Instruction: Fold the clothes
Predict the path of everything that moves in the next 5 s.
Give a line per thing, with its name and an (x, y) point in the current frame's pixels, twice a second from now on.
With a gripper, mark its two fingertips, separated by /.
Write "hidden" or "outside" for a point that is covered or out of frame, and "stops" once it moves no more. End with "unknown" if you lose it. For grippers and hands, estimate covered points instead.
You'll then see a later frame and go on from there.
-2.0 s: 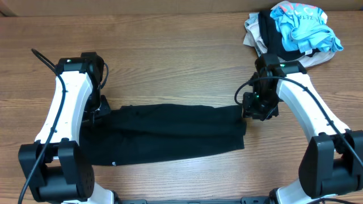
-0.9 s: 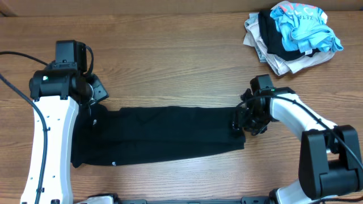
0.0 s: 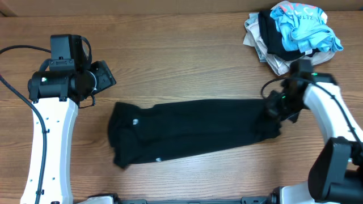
black garment: (187, 129) (177, 131) (170, 131) (169, 131) (169, 131) (170, 131) (146, 120) (150, 122) (161, 125) stops
robot's left gripper: (92, 85)/(110, 75) (90, 85)/(111, 76) (90, 90)/(112, 80) (100, 118)/(123, 110) (116, 131)/(135, 126) (131, 133)/(131, 133) (115, 100)/(115, 100) (132, 100)/(133, 100) (176, 115)/(177, 115) (179, 106)/(202, 110) (148, 60)/(179, 59)
robot's right gripper: (267, 115)/(267, 116) (230, 113)/(230, 113) (180, 121)/(188, 119) (193, 105)/(216, 103) (211, 102)/(234, 99) (214, 102)/(233, 100) (195, 111)/(195, 111) (178, 124)/(178, 124) (239, 84)/(239, 84) (265, 86)/(266, 87) (204, 101)/(218, 103)

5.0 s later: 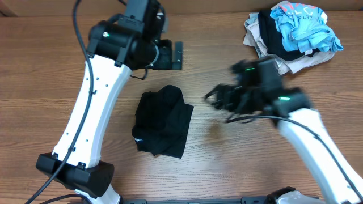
black garment: (162, 123) (162, 123) (162, 123) (162, 124) (165, 124) (162, 124) (166, 117) (181, 100) (223, 49) (285, 5) (319, 18)
robot's left gripper: (148, 60)/(179, 59) (131, 59)/(164, 58) (130, 59)/(162, 58) (110, 60)/(142, 55) (110, 62)/(142, 58) (111, 62)/(143, 58) (111, 61)/(143, 57) (113, 59)/(144, 56) (113, 59)/(144, 56) (115, 60)/(146, 57) (120, 64)/(149, 61)
robot's right gripper: (204, 101)/(218, 103) (170, 121)/(191, 120) (167, 107)/(187, 105) (190, 119)/(191, 119) (187, 121)/(205, 124) (173, 124)/(187, 128) (177, 128)/(178, 129) (196, 92)/(196, 92) (231, 41)/(231, 41) outside (325, 31)/(326, 39)

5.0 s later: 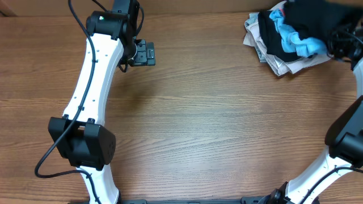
black garment: (319, 18) (319, 21) (319, 21) (319, 22) (319, 29) stops
robot's right gripper: (325, 31)/(326, 39) (321, 34)/(329, 50) (359, 6)/outside outside/(347, 8) (285, 35)/(308, 40) (277, 35)/(304, 40) outside/(316, 6) outside/(325, 0) (310, 29)/(353, 16) (322, 55)/outside (261, 80)/(295, 70)

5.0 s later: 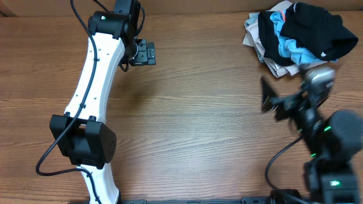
robot's left gripper: (120, 63)/(149, 60) (120, 63)/(149, 60) (120, 63)/(149, 60) (120, 63)/(149, 60) (120, 63)/(149, 60) (109, 46)/(141, 42) (107, 81)/(136, 82) (101, 111)/(131, 112) (95, 120)/(125, 118) stops
robot's right gripper: (261, 80)/(295, 70) (246, 119)/(275, 109) (249, 119)/(278, 111) stops

